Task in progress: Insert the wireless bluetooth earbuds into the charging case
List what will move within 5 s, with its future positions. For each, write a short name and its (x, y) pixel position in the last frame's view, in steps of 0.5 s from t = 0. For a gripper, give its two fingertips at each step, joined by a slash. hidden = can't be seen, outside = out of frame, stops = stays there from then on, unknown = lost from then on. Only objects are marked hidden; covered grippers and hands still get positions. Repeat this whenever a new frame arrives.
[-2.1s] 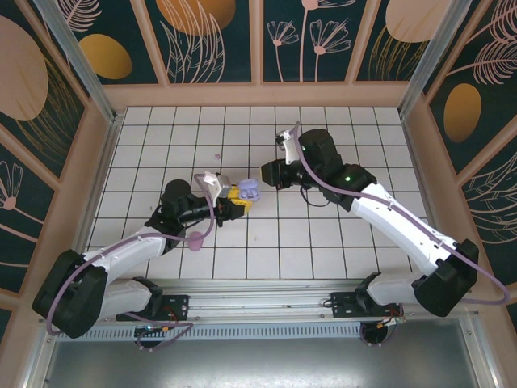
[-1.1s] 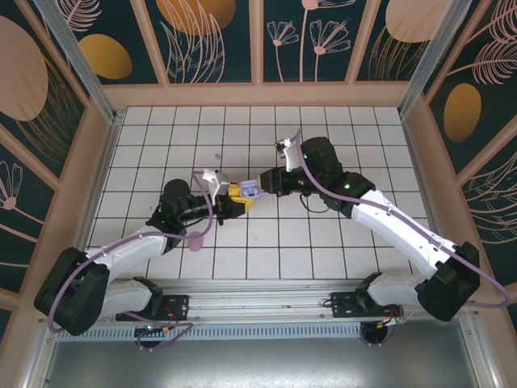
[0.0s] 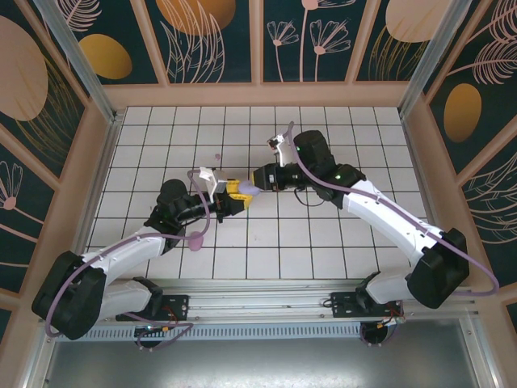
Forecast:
purple charging case: (249, 188) (248, 185) (247, 183) (246, 182) (244, 182) (286, 165) (310, 162) (321, 162) stops
robot's left gripper: (248, 188)/(251, 195) (247, 186)/(250, 193) (246, 183)/(250, 190) (246, 183)/(249, 190) (242, 183)/(246, 189) (227, 180)/(235, 190) (221, 188)/(230, 196) (218, 194)/(227, 201) (199, 191)/(213, 195) (191, 216)/(208, 212) (194, 237)/(211, 234)
robot's right gripper: (251, 178)/(257, 177) (260, 178)/(272, 178) (255, 180)/(264, 184) (250, 183)/(254, 186) (249, 182)/(251, 185) (291, 160)/(294, 163) (323, 162)/(325, 166) (323, 156)/(326, 160) (324, 158)/(334, 167) (323, 162)/(334, 170) (314, 176)/(327, 183)

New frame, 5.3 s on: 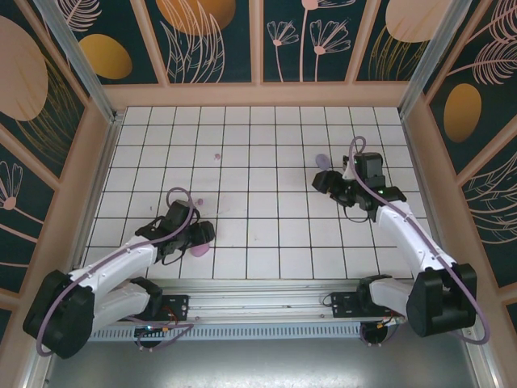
pink charging case: (200, 249) (200, 250) (222, 243) (240, 231) hidden hidden hidden hidden (284, 206) (290, 207) (292, 206)
robot's left gripper: (193, 236)/(210, 232) (189, 247)/(205, 240) (210, 248)/(223, 239) (225, 218)/(245, 215) (234, 221)/(250, 231) (236, 229)/(251, 239) (237, 234)/(248, 240) (244, 231)/(251, 236) (281, 208)/(287, 214) (287, 207)/(292, 214) (294, 203)/(299, 211)
robot's right gripper: (314, 182)/(326, 190) (308, 182)/(319, 190) (306, 183)/(318, 190) (306, 189)/(318, 196) (308, 186)/(320, 194) (311, 186)/(322, 195) (309, 190)/(320, 199) (301, 189)/(311, 198) (293, 193)/(302, 200) (293, 201)/(300, 206) (293, 205)/(295, 206)

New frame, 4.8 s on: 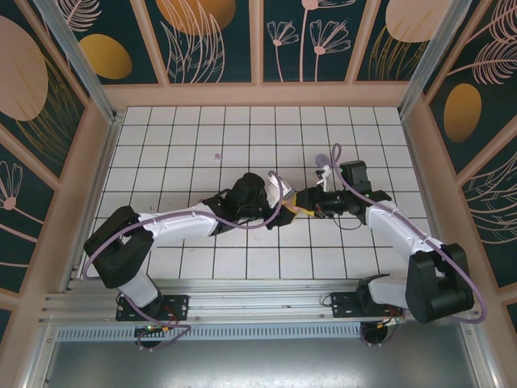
pink charging case: (292, 206) hidden (296, 190) (283, 170) (274, 162) (271, 164) (273, 163) (270, 165) (266, 170) (262, 174) (261, 175)
robot's left gripper: (290, 205)/(295, 212) (292, 197)/(300, 209) (258, 179)/(274, 192) (255, 183)/(267, 202) (264, 168)/(275, 184) (269, 162)/(278, 174) (272, 164)/(276, 171) (260, 165)/(264, 172) (255, 175)/(258, 182) (258, 179)/(261, 186) (259, 178)/(261, 185)
robot's right gripper: (291, 203)/(296, 208) (293, 202)/(296, 205) (293, 185)/(295, 189) (282, 167)/(283, 171) (273, 159)/(274, 164) (270, 162)/(271, 166) (270, 161)/(271, 166) (311, 140)/(315, 148) (278, 167)/(285, 167) (272, 179)/(281, 172) (269, 181)/(279, 172)

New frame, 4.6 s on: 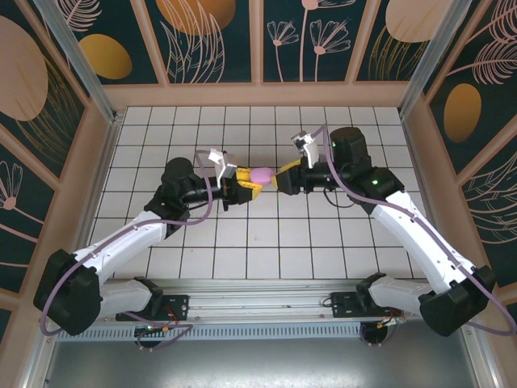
pink charging case: (261, 175) (261, 175) (262, 175) (262, 175) (262, 174) (262, 174) (259, 172) (238, 172) (221, 174) (215, 176) (212, 178)
robot's left gripper: (259, 178)/(261, 185) (258, 178)/(260, 185) (258, 179)/(260, 185) (259, 178)/(261, 184) (259, 178)/(261, 184) (259, 181)/(261, 187) (256, 180)/(259, 186) (236, 181)/(240, 185) (219, 183)/(224, 187) (213, 185)/(218, 189) (212, 187)/(217, 191)
robot's right gripper: (272, 179)/(281, 172) (268, 181)/(278, 172) (270, 183)/(279, 173) (267, 187)/(276, 177) (266, 182)/(276, 173) (266, 167)/(278, 158) (265, 163)/(278, 157) (270, 149)/(282, 148) (238, 148)/(247, 150) (214, 147)/(222, 147) (216, 154)/(224, 154)

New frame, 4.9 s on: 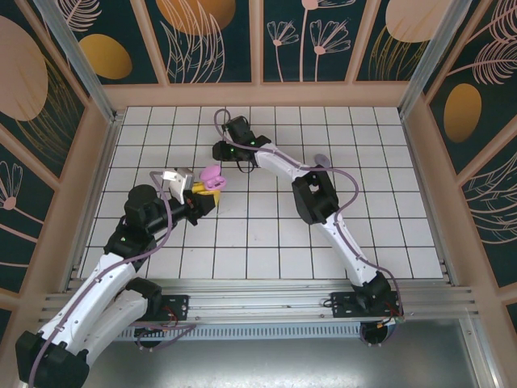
pink charging case: (212, 178) (212, 179) (212, 181) (212, 181) (214, 182) (224, 182) (241, 178) (254, 175) stops
robot's left gripper: (212, 187)/(217, 191) (210, 189)/(216, 193) (210, 190)/(216, 194) (211, 191)/(216, 194) (212, 192)/(218, 196) (221, 191)/(226, 195) (235, 184)/(239, 188) (252, 184)/(255, 189) stops
robot's right gripper: (216, 153)/(224, 153) (214, 154)/(223, 153) (214, 156)/(221, 155) (215, 158)/(219, 158) (231, 163)/(234, 162) (269, 169)/(272, 170) (288, 163)/(291, 163) (273, 174)/(276, 172) (257, 173)/(259, 172) (254, 177)/(257, 176) (252, 180)/(254, 178)

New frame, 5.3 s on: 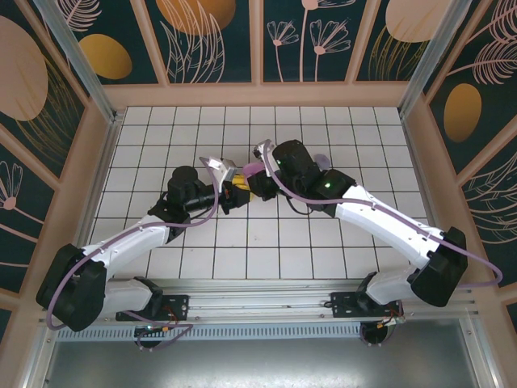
pink charging case: (254, 175) (254, 175) (252, 174) (239, 178) (223, 184) (207, 191) (204, 194) stops
pink earbud: hidden hidden (249, 179) (236, 184) (220, 190) (205, 197) (202, 200) stops
robot's left gripper: (251, 182)/(255, 187) (250, 182)/(254, 187) (250, 181)/(254, 187) (239, 186)/(243, 192) (220, 190)/(226, 196) (205, 197)/(211, 203) (202, 202)/(208, 208) stops
robot's right gripper: (250, 181)/(254, 179) (247, 183)/(255, 179) (252, 168)/(260, 165) (271, 160)/(279, 161) (250, 179)/(256, 180) (210, 193)/(214, 193) (199, 195)/(206, 196) (198, 198)/(206, 199) (197, 200)/(203, 200) (200, 200)/(204, 200) (236, 192)/(240, 192)

